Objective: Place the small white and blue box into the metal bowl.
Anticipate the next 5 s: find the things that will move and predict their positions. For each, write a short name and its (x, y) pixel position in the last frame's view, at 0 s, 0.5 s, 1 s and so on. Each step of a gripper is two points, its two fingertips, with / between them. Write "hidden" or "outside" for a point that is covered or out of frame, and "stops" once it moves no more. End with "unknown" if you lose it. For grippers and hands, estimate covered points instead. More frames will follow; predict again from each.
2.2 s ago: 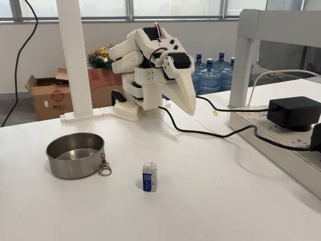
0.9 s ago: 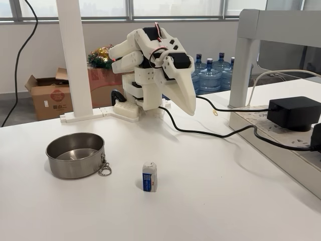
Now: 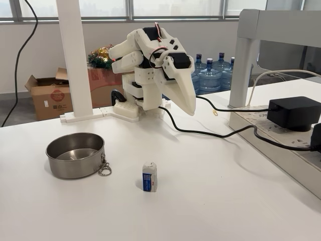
gripper: (191, 112)/(191, 111) (191, 112)/(191, 111) (191, 112)/(191, 111) (182, 122)/(183, 122) (184, 110)/(184, 110) (153, 125)/(152, 125) (154, 139)/(153, 139) (153, 140)/(147, 140) (154, 153)/(140, 154) (155, 166)/(141, 167) (159, 172)/(145, 173)

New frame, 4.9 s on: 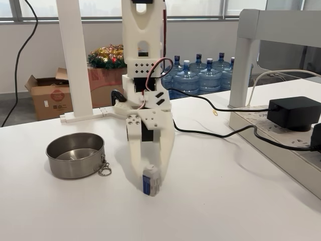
small white and blue box: (151, 180) (151, 181) (151, 181) (150, 180) (148, 179) (127, 160) (91, 129) (72, 126) (86, 154) stops
gripper: (158, 172)/(144, 173) (161, 172)/(144, 174) (166, 174)/(143, 176) (166, 181)/(143, 184) (160, 181)/(148, 182) (146, 171)/(136, 172) (97, 131)/(88, 131) (77, 127)/(68, 125) (87, 117)/(76, 115) (183, 78)/(183, 78) (219, 85)/(219, 85)

